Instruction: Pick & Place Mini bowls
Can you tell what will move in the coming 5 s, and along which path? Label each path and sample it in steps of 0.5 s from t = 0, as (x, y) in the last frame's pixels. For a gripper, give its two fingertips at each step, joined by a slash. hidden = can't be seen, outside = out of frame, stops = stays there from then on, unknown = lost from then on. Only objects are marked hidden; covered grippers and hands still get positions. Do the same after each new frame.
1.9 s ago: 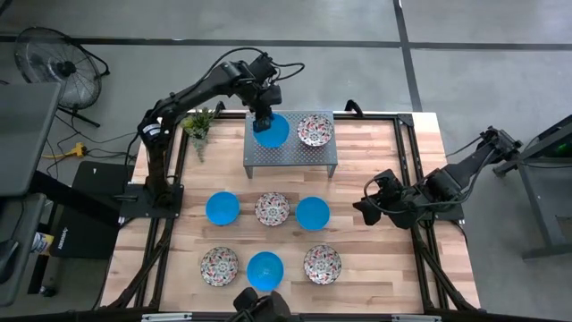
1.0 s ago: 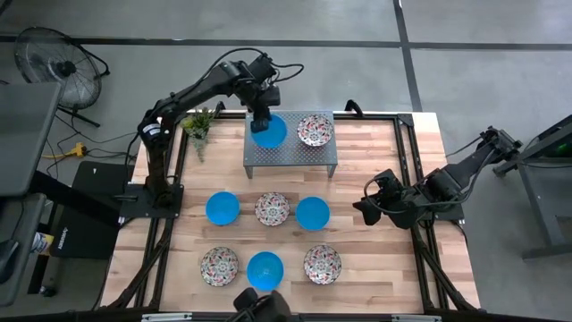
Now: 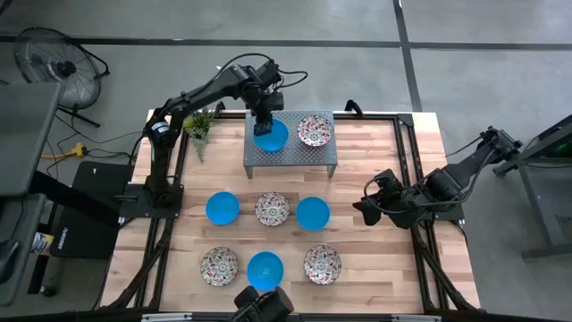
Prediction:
robot's left gripper: (272, 124)/(272, 124) (272, 125)/(272, 127) (273, 124)/(273, 130) (268, 116)/(268, 123) (267, 122)/(266, 130) (272, 154)/(269, 163) (265, 191)/(263, 200) (252, 211)/(251, 219) (239, 212)/(238, 221) stops
robot's right gripper: (353, 205)/(361, 200) (354, 205)/(361, 200) (355, 208)/(362, 202) (355, 208)/(362, 203) (357, 217)/(363, 209) (362, 229)/(366, 219) (369, 266)/(370, 253) (360, 283)/(357, 268) (342, 289)/(336, 276) (337, 281)/(331, 269) (339, 280)/(334, 271)

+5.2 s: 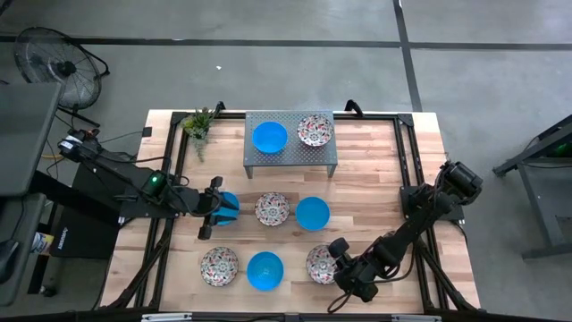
floral patterned mini bowl: (325, 264) (330, 256) (334, 258) (345, 242) (352, 212) (340, 169) (325, 132) (318, 121) (317, 125) hidden hidden
robot's right gripper: (340, 279)/(336, 273) (337, 275)/(337, 275) (333, 276)/(333, 276) (345, 261)/(345, 261) (348, 227)/(348, 227) (333, 183)/(333, 183) (327, 144)/(327, 144) (319, 136)/(319, 136) (320, 141)/(320, 141) (316, 144)/(316, 144) (316, 145)/(316, 145)

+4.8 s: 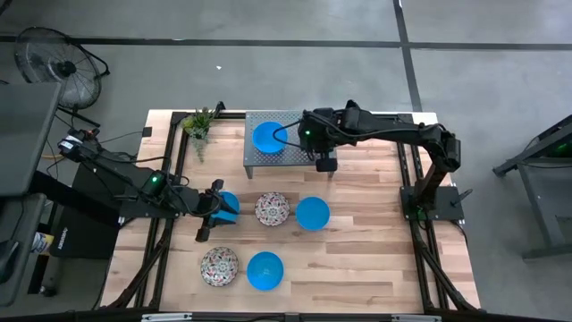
robot's right gripper: (316, 144)/(316, 144) (316, 145)/(316, 142) (314, 143)/(314, 139) (309, 139)/(309, 139) (301, 136)/(301, 136) (303, 133)/(303, 133) (310, 136)/(310, 136) (312, 138)/(312, 138) (311, 142)/(311, 142) (308, 142)/(308, 142) (321, 154)/(321, 154)

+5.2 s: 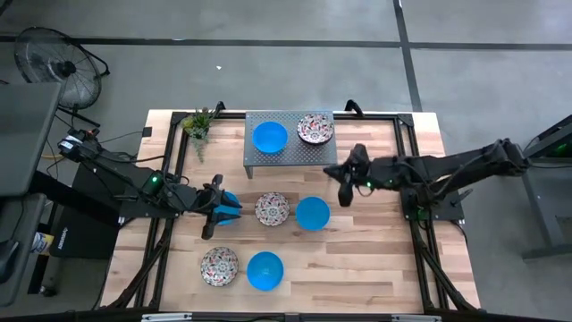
blue mini bowl: (313, 213) (313, 213) (313, 213) (313, 213) (313, 213) (313, 213) (313, 213) (313, 213) (313, 213) (319, 214) (311, 226)
robot's right gripper: (322, 171)/(322, 171) (331, 212)/(331, 212) (329, 232)/(328, 229) (325, 234)/(323, 225) (317, 230)/(315, 220) (319, 233)/(316, 225) (320, 232)/(317, 225) (322, 229)/(319, 222) (323, 228)/(322, 225) (325, 228)/(325, 228) (321, 246)/(321, 246)

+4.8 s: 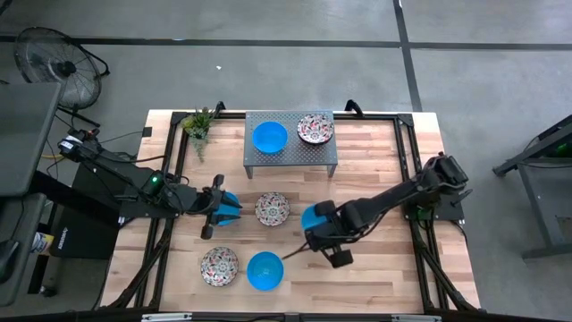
blue mini bowl: (318, 222) (300, 232) (300, 235) (301, 235) (300, 233) (299, 231) (301, 221) (296, 205) (276, 170) (272, 147) (269, 134)
robot's left gripper: (242, 208)/(241, 218) (258, 209)/(255, 219) (279, 220)/(275, 226) (289, 229)/(284, 232) (288, 231)/(285, 233) (285, 234)/(285, 234) (287, 230)/(287, 230) (284, 220)/(284, 220) (265, 183)/(265, 183) (250, 156)/(250, 156) (252, 143)/(252, 143)
robot's right gripper: (325, 239)/(325, 239) (315, 249)/(315, 249) (318, 253)/(318, 253) (319, 250)/(319, 250) (317, 247)/(317, 247) (313, 248)/(312, 246) (308, 239)/(303, 227) (320, 193)/(320, 181) (344, 191)/(346, 183) (330, 217)/(332, 210) (324, 224)/(326, 218)

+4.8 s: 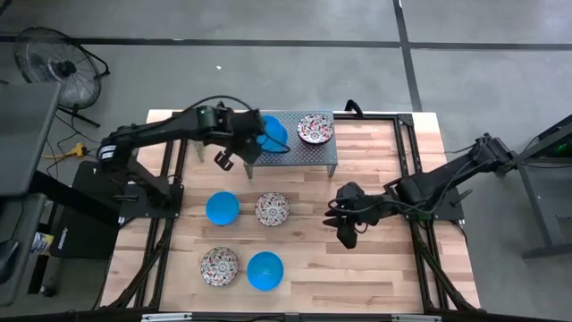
robot's left gripper: (252, 145)/(252, 145) (256, 145)/(256, 145) (257, 145)/(257, 145) (257, 146)/(257, 146) (253, 136)/(253, 136) (254, 136)/(254, 136) (254, 136)/(254, 137) (258, 137)/(257, 138) (258, 138)/(257, 139) (258, 136)/(256, 140) (262, 135)/(259, 140)

